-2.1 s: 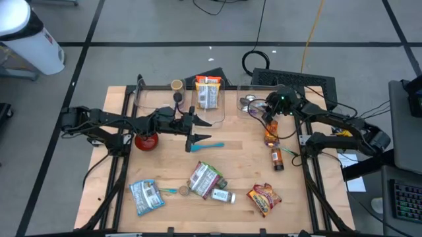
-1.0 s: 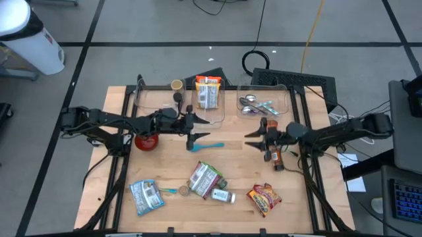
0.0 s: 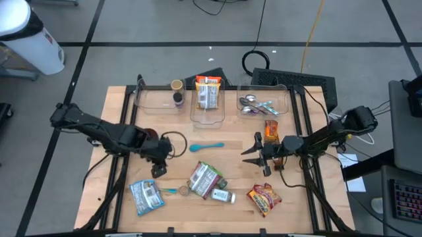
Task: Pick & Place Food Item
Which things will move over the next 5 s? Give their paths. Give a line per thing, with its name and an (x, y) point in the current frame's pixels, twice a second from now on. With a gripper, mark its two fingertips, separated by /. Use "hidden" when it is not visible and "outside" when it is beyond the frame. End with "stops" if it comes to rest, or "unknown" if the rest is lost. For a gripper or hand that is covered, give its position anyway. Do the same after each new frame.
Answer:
blue and silver snack bag: (146, 197) (146, 197) (146, 197) (147, 197) (148, 198) (150, 186) (164, 161) (188, 125) (204, 102) stops
robot's left gripper: (163, 157)/(166, 166) (151, 173)/(154, 181) (147, 178)/(150, 186) (145, 180)/(147, 185) (147, 186)/(147, 186) (149, 181)/(149, 181) (158, 158)/(158, 158) (187, 122)/(187, 122) (202, 91)/(202, 91) (208, 90)/(208, 90) (208, 93)/(208, 93)
robot's right gripper: (242, 160)/(241, 155) (246, 171)/(244, 165) (247, 175)/(245, 169) (247, 174)/(245, 168) (246, 173)/(245, 167) (246, 173)/(245, 167) (245, 170)/(244, 164) (245, 169)/(244, 164) (245, 168)/(244, 163) stops

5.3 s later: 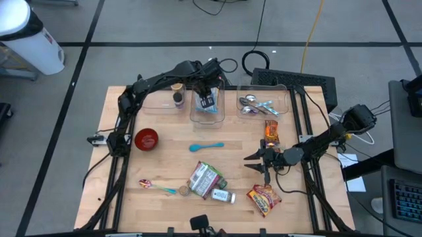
blue and silver snack bag: (206, 101) (207, 102) (207, 104) (207, 106) stops
robot's left gripper: (207, 93)/(207, 93) (208, 95)/(208, 95) (208, 93)/(208, 94) (208, 92)/(209, 95) (211, 80)/(213, 86) (240, 83)/(240, 90) (255, 116)/(254, 123) (226, 104)/(226, 110) (193, 116)/(194, 122) (184, 131)/(185, 137) (184, 130)/(185, 136)
robot's right gripper: (244, 165)/(244, 160) (244, 166)/(244, 160) (244, 166)/(244, 161) (244, 166)/(244, 161) (244, 165)/(244, 160) (244, 161)/(244, 156) (245, 160)/(245, 155) (245, 156)/(246, 152) (243, 150)/(244, 146) (241, 145)/(242, 140) (240, 144)/(241, 140)

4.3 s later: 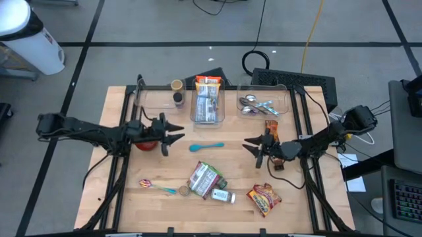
robot's right gripper: (242, 145)/(244, 140) (241, 142)/(242, 138) (240, 147)/(241, 143) (225, 149)/(226, 144) (223, 155)/(223, 144) (239, 156)/(241, 146) (243, 158)/(245, 149) (225, 167)/(226, 158) (213, 171)/(214, 164) (211, 173)/(212, 167) (211, 168)/(211, 167)

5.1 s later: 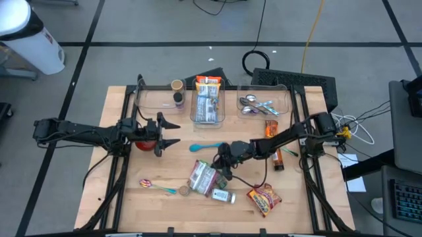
green and purple snack bag: (204, 178) (202, 167) (201, 163) (204, 156) (205, 154) (203, 147) (202, 134) (205, 120) (208, 107) stops
robot's left gripper: (181, 127)/(181, 140) (185, 129)/(185, 142) (200, 140)/(196, 152) (201, 144)/(197, 155) (204, 146)/(202, 151) (203, 144)/(203, 144) (203, 117)/(203, 117) (205, 93)/(205, 93) (207, 101)/(207, 101) (204, 100)/(204, 100) (204, 104)/(204, 104)
robot's right gripper: (210, 166)/(210, 166) (203, 159)/(203, 159) (201, 157)/(201, 157) (204, 149)/(204, 149) (205, 149)/(205, 149) (205, 147)/(205, 145) (211, 137)/(212, 128) (225, 136)/(227, 128) (230, 138)/(232, 131) stops

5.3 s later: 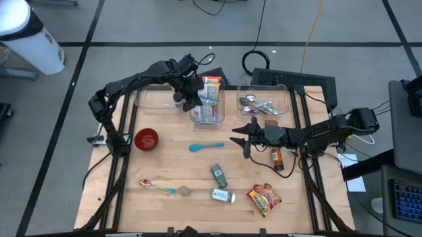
robot's left gripper: (202, 105)/(202, 105) (203, 109)/(203, 109) (204, 105)/(204, 105) (204, 100)/(205, 105) (198, 83)/(199, 91) (193, 98)/(193, 107) (194, 112)/(194, 121) stops
robot's right gripper: (230, 137)/(232, 131) (230, 137)/(232, 131) (230, 138)/(232, 131) (230, 138)/(232, 131) (231, 138)/(233, 132) (230, 138)/(232, 131) (222, 139)/(223, 132) (205, 150)/(204, 144) (202, 149)/(202, 142) (204, 146)/(205, 142) (205, 144)/(205, 144)

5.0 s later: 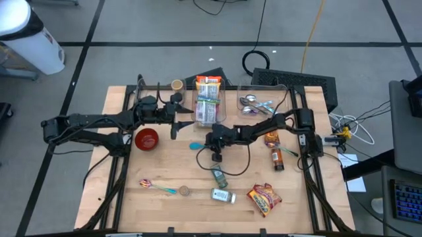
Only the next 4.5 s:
teal plastic spoon: (206, 146) (212, 135) (234, 113) (256, 101) (260, 100) (258, 100) (256, 101) stops
robot's right gripper: (205, 144)/(205, 144) (207, 141)/(207, 140) (234, 113)/(234, 112) (257, 100)/(257, 100) (259, 100)/(259, 99) (255, 99)/(255, 98) (253, 103)/(253, 102) (252, 103)/(254, 102) (251, 97)/(254, 93) (243, 115)/(244, 111)

